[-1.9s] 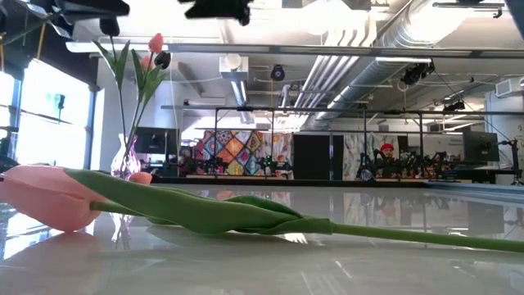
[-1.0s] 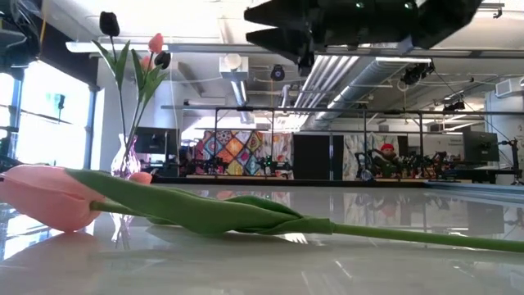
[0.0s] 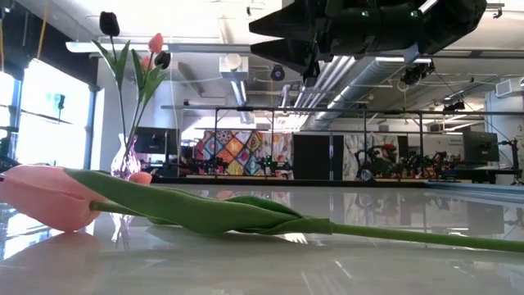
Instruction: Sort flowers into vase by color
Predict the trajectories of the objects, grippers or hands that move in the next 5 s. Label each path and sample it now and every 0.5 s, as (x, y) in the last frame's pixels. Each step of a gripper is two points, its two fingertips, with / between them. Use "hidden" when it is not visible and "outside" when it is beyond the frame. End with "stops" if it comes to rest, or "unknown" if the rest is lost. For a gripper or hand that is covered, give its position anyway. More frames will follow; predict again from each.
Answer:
green-stemmed tulip: hidden hidden hidden (17, 26) (35, 29) (51, 42) (73, 29) (115, 20) (123, 47) (115, 81) (125, 82)
robot's left gripper: outside outside outside outside outside outside (142, 7)/(140, 2) (142, 17)/(134, 2) (144, 12)/outside (149, 17)/(143, 7) (146, 0)/(146, 0)
robot's right gripper: (249, 31)/(250, 50) (251, 43)/(252, 62) outside/(233, 16) outside outside outside outside outside outside outside outside

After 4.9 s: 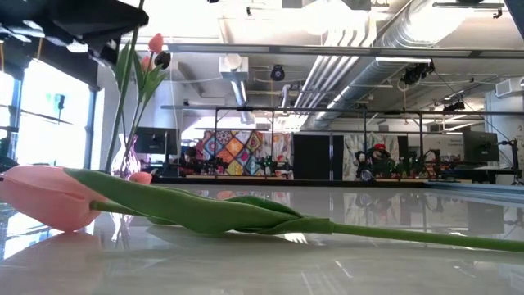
robot's left gripper: (147, 16)/(147, 16) outside outside outside outside outside outside outside outside outside outside
robot's right gripper: outside outside outside outside outside outside outside (181, 90)/(196, 100) (161, 178)/(172, 187) (130, 178)/(149, 191) (108, 225)/(137, 228)

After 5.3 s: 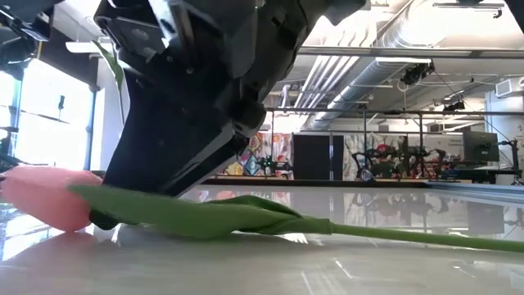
pink tulip with long green stem: (218, 216) (222, 178) (222, 132) (223, 90) (222, 66) (221, 41) (198, 29) (174, 37) (145, 38) (141, 36) (142, 34)
robot's right gripper: (109, 230)/(130, 228) (117, 190)/(119, 190) (106, 52)/(106, 52) (124, 18)/(124, 19) outside outside outside outside outside outside outside

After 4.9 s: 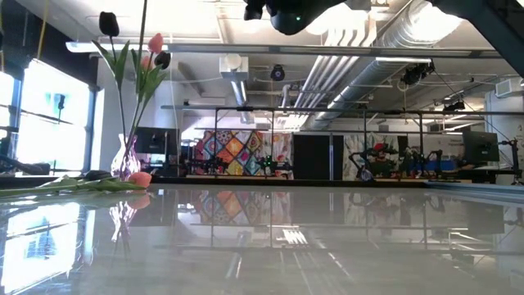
robot's right gripper: outside outside outside outside outside outside outside outside/(82, 28) (76, 10)/(86, 41) (77, 18)/(89, 47) (65, 4)/(79, 36)

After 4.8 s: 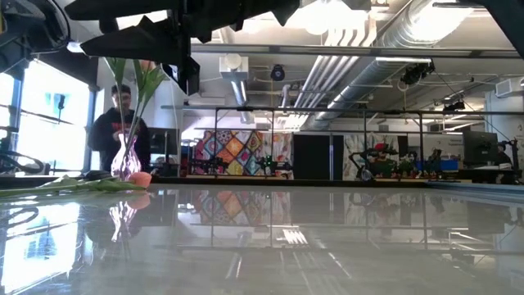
robot's right gripper: (74, 15)/(87, 45) (52, 8)/(73, 37) (33, 26)/(67, 55) outside/(22, 69) outside/(1, 101) outside outside outside outside outside outside/(9, 203)

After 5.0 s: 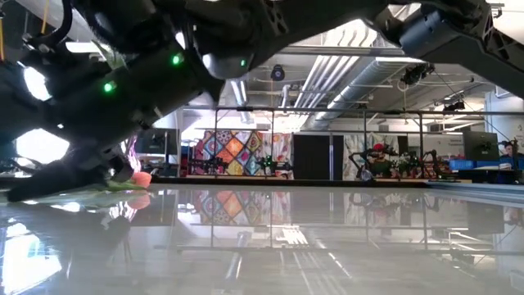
robot's right gripper: outside/(9, 203) outside/(50, 182) outside/(51, 184) outside/(58, 176) outside/(44, 155) outside/(55, 147) outside/(74, 160) (33, 117)/(113, 127) (51, 125)/(122, 143) (108, 163)/(147, 180) (113, 176)/(129, 185)

